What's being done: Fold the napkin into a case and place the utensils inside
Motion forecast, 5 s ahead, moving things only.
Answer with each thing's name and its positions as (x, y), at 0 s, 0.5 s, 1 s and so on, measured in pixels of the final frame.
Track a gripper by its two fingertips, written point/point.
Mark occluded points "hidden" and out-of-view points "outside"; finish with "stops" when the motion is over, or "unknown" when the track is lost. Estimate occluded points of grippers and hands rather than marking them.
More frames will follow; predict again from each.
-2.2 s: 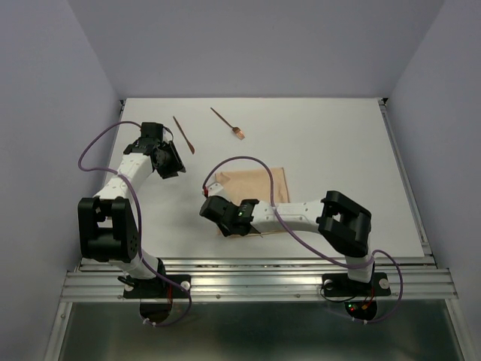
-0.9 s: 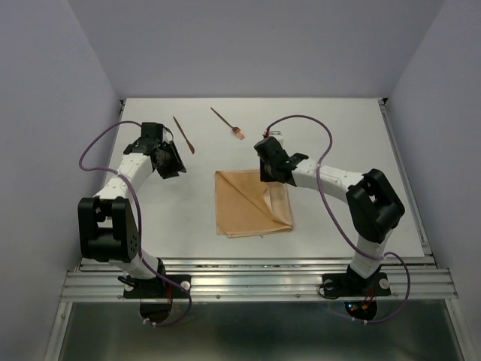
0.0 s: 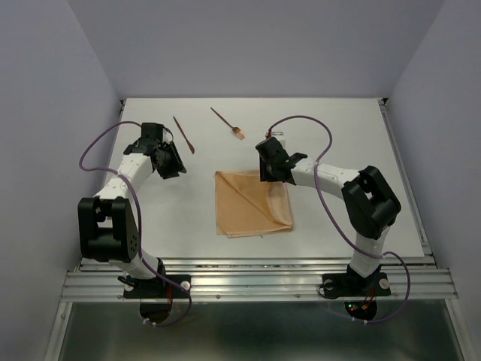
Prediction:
left gripper: (178, 176)/(186, 172) (197, 181)/(204, 179) (216, 183)/(221, 183) (219, 181)/(223, 181) (219, 181)/(223, 181) (219, 180)/(224, 180) (220, 178)/(225, 178) (222, 177)/(226, 176) stops
right gripper: (261, 180)/(266, 181) (270, 183)/(278, 185) (275, 196)/(282, 198) (275, 209)/(281, 210) (277, 207)/(282, 208) (277, 203)/(282, 205) (278, 203)/(283, 205) (279, 204)/(284, 205) (280, 205)/(285, 206) (281, 206)/(286, 208) (283, 207)/(288, 210)

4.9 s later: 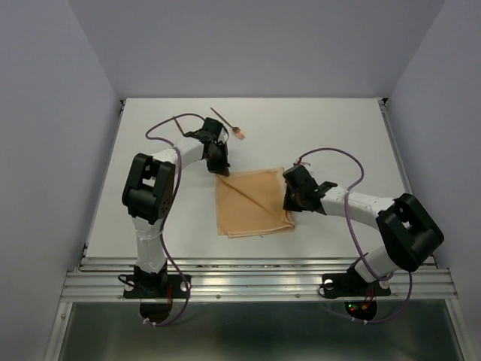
left gripper: (225, 176)/(229, 175) (225, 174)/(229, 173) (222, 175)/(227, 174) (223, 178)/(228, 178) (219, 176)/(224, 176) (217, 174)/(222, 174) stops
right gripper: (283, 208)/(288, 211) (282, 203)/(286, 207) (284, 216)/(289, 219) (286, 220)/(290, 223) (283, 211)/(288, 214) (273, 188)/(278, 189) (268, 177)/(273, 178) (267, 174)/(272, 175) (268, 173)/(273, 175) stops

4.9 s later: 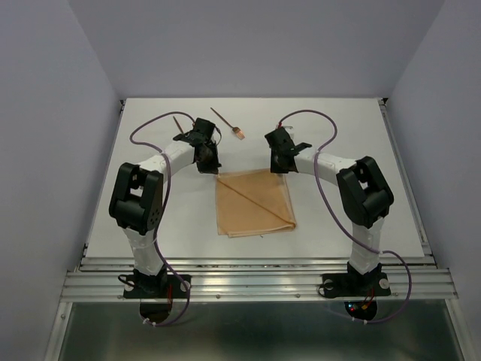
right gripper: (271, 171)/(275, 173) (273, 172)/(277, 174) (282, 184)/(287, 186) (292, 196)/(296, 199) (286, 210)/(291, 212) (281, 218)/(285, 220) (270, 209)/(275, 211) (245, 192)/(249, 193) (243, 193)/(247, 194) (261, 204)/(265, 206) (275, 216)/(280, 219)

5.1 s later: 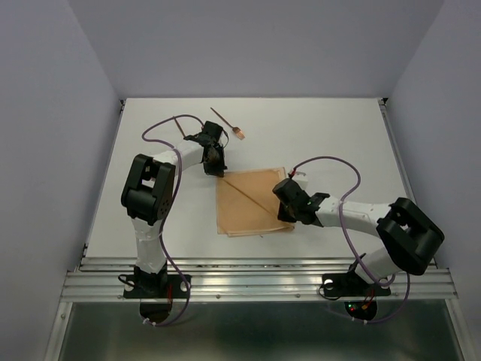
peach cloth napkin: (253, 202) (253, 202) (253, 202) (253, 202) (253, 202) (252, 202) (252, 202) (252, 202) (246, 200) (228, 196) (228, 196)
left gripper: (219, 177)/(224, 177) (218, 176)/(222, 176) (217, 169)/(222, 169) (216, 160)/(221, 160) (216, 161)/(221, 161) (216, 161)/(221, 161) (216, 160)/(221, 160) (218, 156)/(223, 156) (219, 153)/(224, 153) (218, 161)/(223, 160) (245, 202)/(250, 201)
right gripper: (278, 219)/(283, 221) (285, 216)/(289, 219) (287, 224)/(292, 227) (287, 219)/(291, 221) (285, 225)/(290, 227) (286, 224)/(290, 227) (286, 226)/(290, 228) (289, 224)/(294, 226) (282, 226)/(287, 228) (261, 228)/(266, 230) (291, 212)/(298, 217)

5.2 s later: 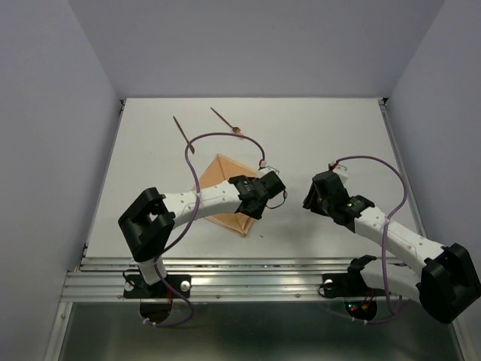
peach cloth napkin: (228, 196) (228, 196) (228, 196) (227, 192) (226, 190) (224, 190) (224, 190) (225, 191) (224, 193) (231, 191) (263, 185)
left gripper: (256, 219)/(261, 218) (248, 229)/(262, 233) (249, 232)/(261, 236) (245, 230)/(258, 233) (241, 228)/(253, 229) (241, 223)/(247, 223) (241, 223)/(247, 224) (240, 223)/(246, 224) (240, 223)/(246, 224) (247, 221)/(253, 222) (266, 202)/(273, 204)
right gripper: (303, 206)/(311, 211) (302, 207)/(310, 212) (301, 208)/(309, 212) (299, 208)/(308, 212) (297, 208)/(306, 213) (278, 191)/(286, 203) (272, 179)/(281, 196) (271, 180)/(277, 193) (268, 178)/(274, 188) (273, 170)/(276, 174) (297, 157)/(300, 163)

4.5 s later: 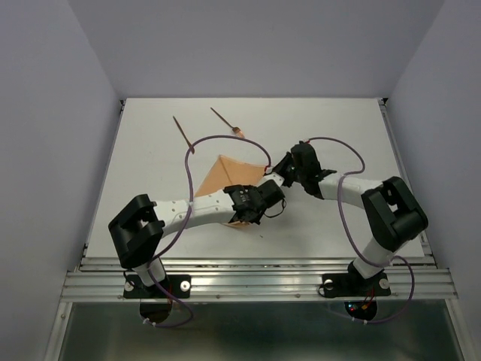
peach cloth napkin: (229, 192) (261, 186) (297, 189) (335, 196) (348, 202) (315, 199) (292, 198) (290, 201) (288, 205) stops
left gripper: (246, 222)/(252, 223) (265, 203)/(271, 205) (287, 209)/(293, 211) (310, 223)/(316, 226) (319, 227)/(325, 229) (285, 214)/(291, 214) (262, 208)/(267, 205) (257, 215)/(262, 212) (253, 221)/(258, 219) (251, 222)/(257, 219) (247, 221)/(255, 216)
right gripper: (271, 171)/(274, 175) (296, 158)/(299, 163) (324, 161)/(326, 168) (354, 170)/(355, 178) (358, 169)/(361, 178) (315, 166)/(318, 172) (282, 166)/(286, 169) (271, 171)/(275, 173) (259, 177)/(264, 179) (256, 178)/(261, 180) (252, 179)/(260, 181)

